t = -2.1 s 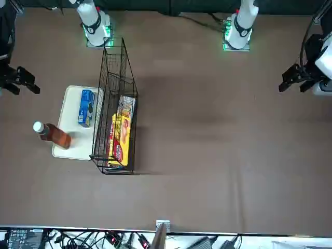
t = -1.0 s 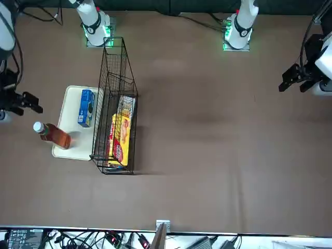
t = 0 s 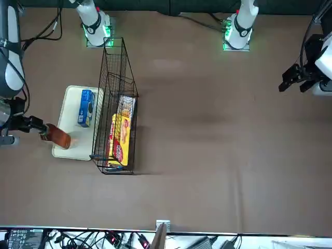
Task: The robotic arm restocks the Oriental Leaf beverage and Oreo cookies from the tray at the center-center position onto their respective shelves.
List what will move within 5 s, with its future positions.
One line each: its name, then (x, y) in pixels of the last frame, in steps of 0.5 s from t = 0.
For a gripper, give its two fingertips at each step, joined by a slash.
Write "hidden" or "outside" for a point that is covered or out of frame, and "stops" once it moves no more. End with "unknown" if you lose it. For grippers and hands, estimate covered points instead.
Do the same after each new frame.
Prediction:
amber tea bottle with white cap: (53, 135) (53, 135) (53, 135) (53, 135) (53, 135) (54, 135) (56, 133) (54, 129) (58, 121) (61, 113) (66, 104)
left gripper: (46, 129)/(29, 131) (49, 130)/(32, 132) (52, 131)/(35, 133) (52, 131)/(38, 133) (51, 131)/(41, 133) (50, 131)/(41, 133) (52, 129)/(44, 131) (48, 123)/(39, 126) (47, 113)/(39, 116) (45, 104)/(38, 107) (48, 96)/(41, 100)

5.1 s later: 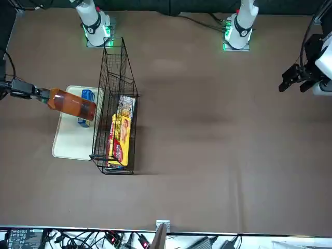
amber tea bottle with white cap: (67, 103) (75, 98) (77, 93) (83, 90) (92, 91) (98, 93) (103, 94) (107, 95) (110, 96) (111, 96) (113, 96)
left gripper: (49, 95)/(43, 99) (58, 90)/(52, 95) (60, 85)/(55, 91) (67, 82)/(62, 88) (77, 83)/(72, 89) (84, 84)/(80, 90) (89, 85)/(85, 91) (94, 86)/(90, 92) (97, 87)/(93, 93) stops

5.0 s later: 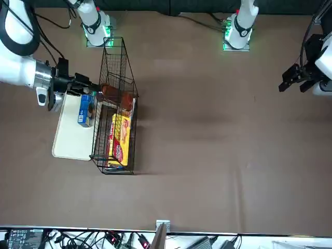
left gripper: (100, 88)/(95, 93) (100, 88)/(92, 96) (95, 88)/(87, 97) (87, 91)/(78, 99) (76, 95)/(67, 102) (69, 100)/(58, 105) (73, 106)/(61, 109) (81, 108)/(69, 110) (88, 110)/(76, 110) (91, 110)/(79, 110) (92, 110)/(80, 110)

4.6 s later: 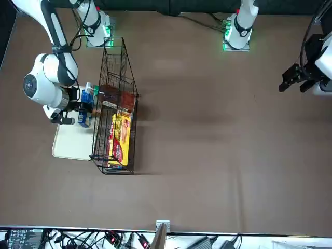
blue Oreo cookie box: (86, 108) (86, 108) (86, 108) (86, 108) (85, 108) (73, 108) (55, 108) (37, 107) (36, 103) (48, 97) (72, 90)
left gripper: (92, 110)/(79, 110) (92, 110)/(80, 110) (92, 110)/(82, 109) (91, 111)/(82, 109) (91, 111)/(82, 109) (80, 111)/(69, 109) (63, 111)/(51, 107) (46, 111)/(32, 106) (46, 107)/(32, 101) (58, 101)/(45, 94) (81, 94)/(68, 87)

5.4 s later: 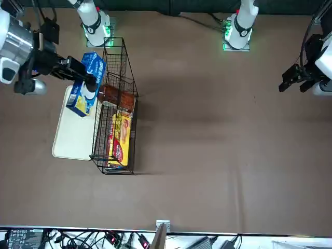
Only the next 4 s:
blue Oreo cookie box: (86, 84) (95, 83) (101, 82) (105, 88) (107, 91) stops
left gripper: (95, 88)/(83, 82) (104, 86)/(92, 81) (110, 86)/(98, 81) (113, 82)/(97, 85) (113, 81)/(97, 85) (102, 84)/(85, 87) (77, 91)/(58, 90) (61, 91)/(40, 90) (47, 89)/(25, 89)

